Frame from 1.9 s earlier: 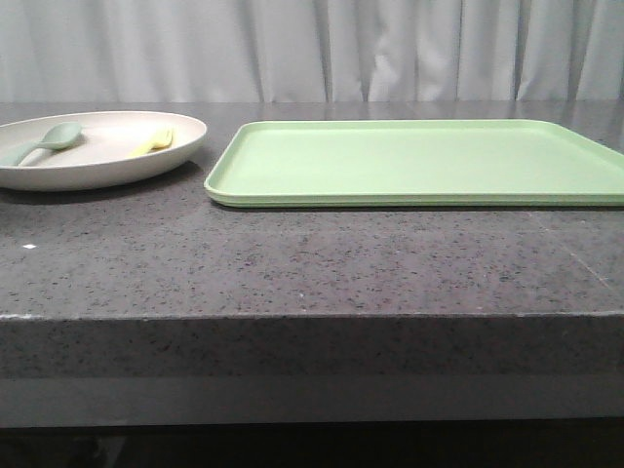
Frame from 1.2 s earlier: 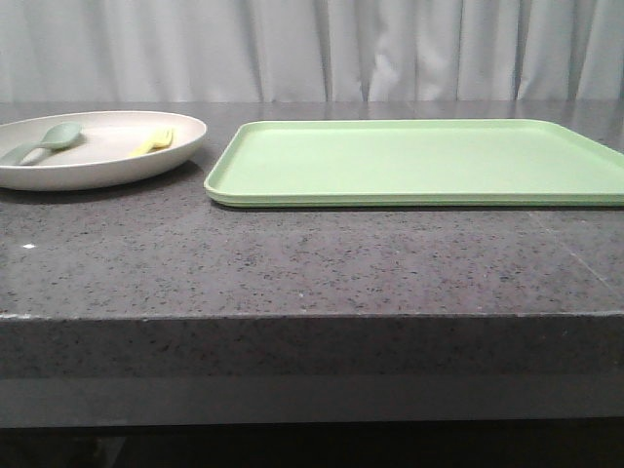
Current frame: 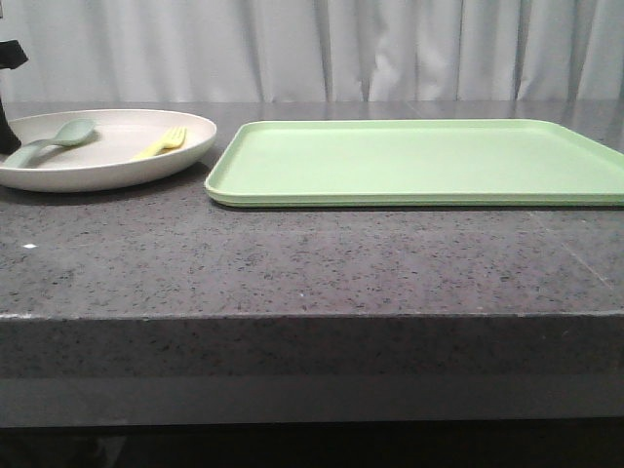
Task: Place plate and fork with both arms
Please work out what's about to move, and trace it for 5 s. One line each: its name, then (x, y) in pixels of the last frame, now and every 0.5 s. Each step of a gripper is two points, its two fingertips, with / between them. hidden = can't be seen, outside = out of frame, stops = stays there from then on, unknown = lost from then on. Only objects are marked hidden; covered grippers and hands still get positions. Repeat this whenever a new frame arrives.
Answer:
pale pink plate: (98, 150) (98, 143) (98, 136) (87, 102) (168, 87) (352, 83) (393, 62) (411, 132) (413, 148) stops
yellow plastic fork: (156, 147) (154, 146) (152, 145) (146, 105) (231, 86) (410, 82) (443, 59) (457, 134) (460, 150) stops
sage green spoon: (50, 143) (54, 133) (59, 123) (45, 94) (125, 83) (298, 79) (327, 64) (352, 127) (355, 141) stops
robot's left gripper: outside/(0, 172) (9, 143)/(12, 143) (11, 139)/(14, 138) outside (72, 110)/(74, 108) (247, 108)/(249, 106) (293, 89)/(295, 87) (312, 153)/(315, 152) (297, 116)/(328, 102) outside outside

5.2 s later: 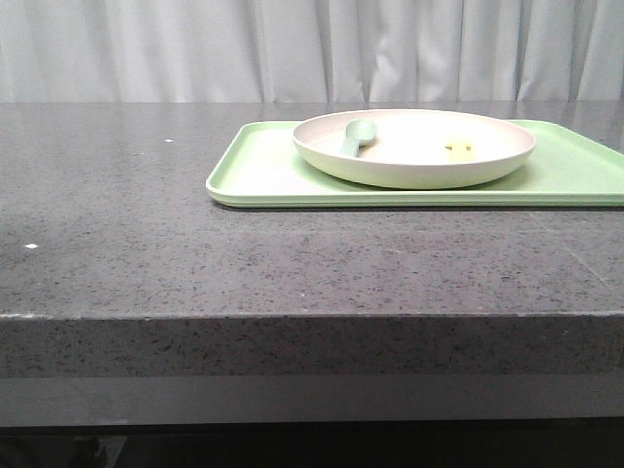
yellow plastic fork: (460, 150) (460, 150) (460, 150) (460, 150) (460, 150) (460, 150) (460, 150) (460, 146) (459, 136) (458, 127) (500, 88)
robot's right gripper: outside outside outside outside outside (494, 93)/(567, 92) (481, 141)/(523, 143) (475, 169)/(514, 175) (481, 172)/(509, 176) (485, 176)/(505, 179) (496, 93)/(514, 96)

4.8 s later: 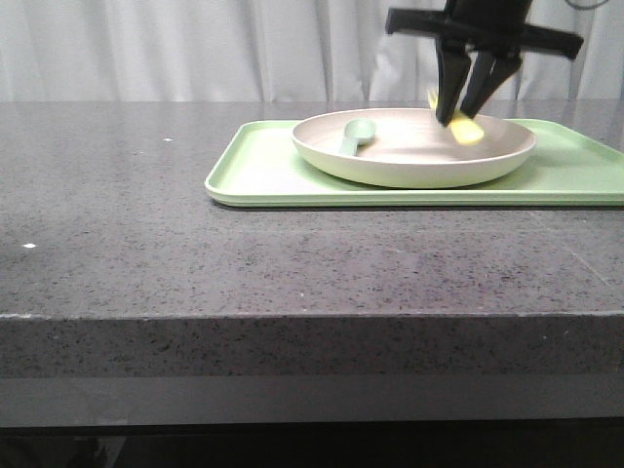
yellow plastic fork: (457, 121) (563, 40) (584, 68) (582, 126) (581, 162) stops
robot's right gripper: (476, 141)/(495, 144) (584, 30)/(603, 33) (605, 171)/(622, 172) (587, 189)/outside (604, 101)/outside outside outside outside outside stops

